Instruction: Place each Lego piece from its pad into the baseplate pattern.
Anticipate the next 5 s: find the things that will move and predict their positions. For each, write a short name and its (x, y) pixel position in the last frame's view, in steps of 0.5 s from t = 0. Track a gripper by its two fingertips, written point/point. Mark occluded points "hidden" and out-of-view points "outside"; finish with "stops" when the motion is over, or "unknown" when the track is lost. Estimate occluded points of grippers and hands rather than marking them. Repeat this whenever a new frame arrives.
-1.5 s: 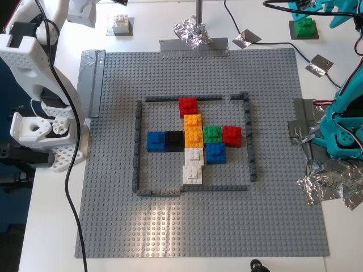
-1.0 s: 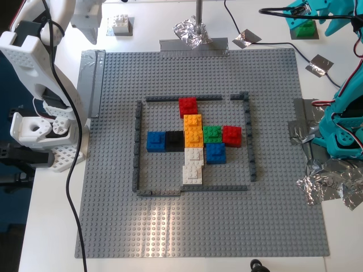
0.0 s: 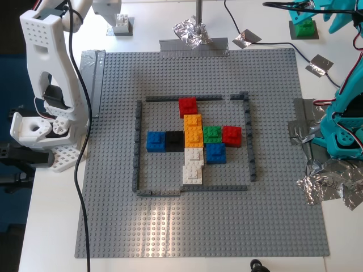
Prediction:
white Lego brick: (121, 24) (121, 24) (121, 24) (121, 24) (121, 24) (119, 22) (117, 20) (116, 22) (121, 51) (130, 89) (147, 102)
green Lego brick: (305, 28) (305, 28) (305, 28) (305, 28) (305, 29) (298, 27) (290, 24) (280, 23) hidden hidden hidden
left gripper: (115, 26)/(117, 7) (117, 26)/(119, 9) (119, 26)/(121, 12) (121, 25)/(123, 14) (120, 25)/(122, 16) (118, 23)/(121, 15) (116, 21)/(119, 13) (114, 22)/(118, 15) (118, 51)/(123, 45) (124, 89)/(132, 84) (141, 101)/(150, 98)
right gripper: (330, 33)/(325, 21) (323, 31)/(318, 20) (316, 30)/(311, 19) (310, 29)/(306, 19) (309, 30)/(305, 21) (303, 27)/(298, 19) (296, 24)/(290, 16) (285, 23)/(279, 16) (266, 35)/(260, 28) (255, 66)/(249, 59) (249, 102)/(242, 99)

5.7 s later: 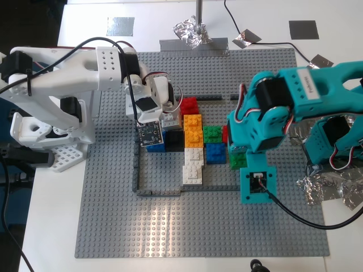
green Lego brick: (239, 159) (227, 168) (222, 171) hidden hidden (240, 151) (238, 151) stops
left gripper: (166, 117)/(175, 117) (166, 120)/(176, 120) (167, 121)/(177, 120) (166, 119)/(179, 117) (162, 114)/(180, 110) (150, 103)/(175, 95) (117, 76)/(143, 56) (108, 65)/(118, 54) (101, 44)/(105, 37) (100, 27)/(103, 19) (95, 23)/(97, 16)
right gripper: (242, 153)/(232, 154) (231, 163)/(222, 164) (227, 165)/(217, 166) (231, 160)/(221, 161) (238, 153)/(229, 154) (244, 147)/(234, 149) (242, 148)/(232, 149) (241, 148)/(232, 149) (240, 150)/(230, 151) (240, 149)/(228, 150) (240, 143)/(220, 141)

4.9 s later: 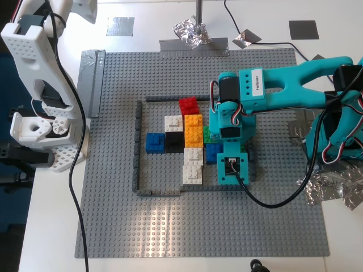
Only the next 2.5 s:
left gripper: (94, 24)/(96, 16) (97, 22)/(100, 15) (100, 25)/(102, 18) (104, 32)/(106, 24) stops
right gripper: (239, 146)/(221, 145) (241, 128)/(216, 124) (261, 93)/(241, 85) (294, 53)/(286, 44) (318, 39)/(314, 29) (335, 32)/(332, 23)

